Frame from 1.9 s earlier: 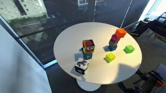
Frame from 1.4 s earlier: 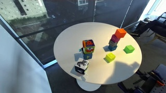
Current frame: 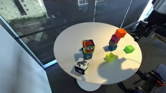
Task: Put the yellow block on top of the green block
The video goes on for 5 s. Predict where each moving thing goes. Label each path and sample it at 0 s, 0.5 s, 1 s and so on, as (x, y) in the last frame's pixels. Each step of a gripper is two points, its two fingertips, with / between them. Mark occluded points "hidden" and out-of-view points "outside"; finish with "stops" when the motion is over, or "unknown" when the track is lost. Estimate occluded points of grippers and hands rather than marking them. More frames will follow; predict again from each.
gripper: (145, 37)/(136, 41) (143, 42)/(134, 45) (143, 42)/(134, 46) (140, 42)/(132, 46) (131, 46)/(123, 50) (124, 50)/(116, 53) (118, 50)/(111, 54) (115, 53)/(107, 57) (113, 54)/(106, 58) (111, 55)/(107, 58) (112, 54)/(108, 56)

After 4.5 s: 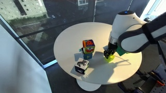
yellow block: (109, 58) (111, 56) (116, 52) (122, 48) (128, 45) (133, 43) (137, 42) (135, 42) (134, 43) (133, 44) (132, 45)
gripper: (111, 55)/(107, 58) (113, 53)/(108, 56) (118, 50)/(113, 52) (124, 46)/(119, 48) (130, 43)/(125, 45) (136, 41)/(130, 43) (140, 40)/(134, 42) (137, 41)/(132, 42) (136, 42)/(131, 44) (135, 43)/(130, 45) (135, 43)/(129, 45)

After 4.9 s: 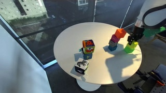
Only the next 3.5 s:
gripper: (134, 43)/(130, 45) (136, 42)/(128, 45) (138, 43)/(130, 46) (140, 44)/(132, 49) (138, 43)/(131, 48) (139, 42)/(131, 47) (140, 39)/(132, 45) (141, 37)/(132, 42)

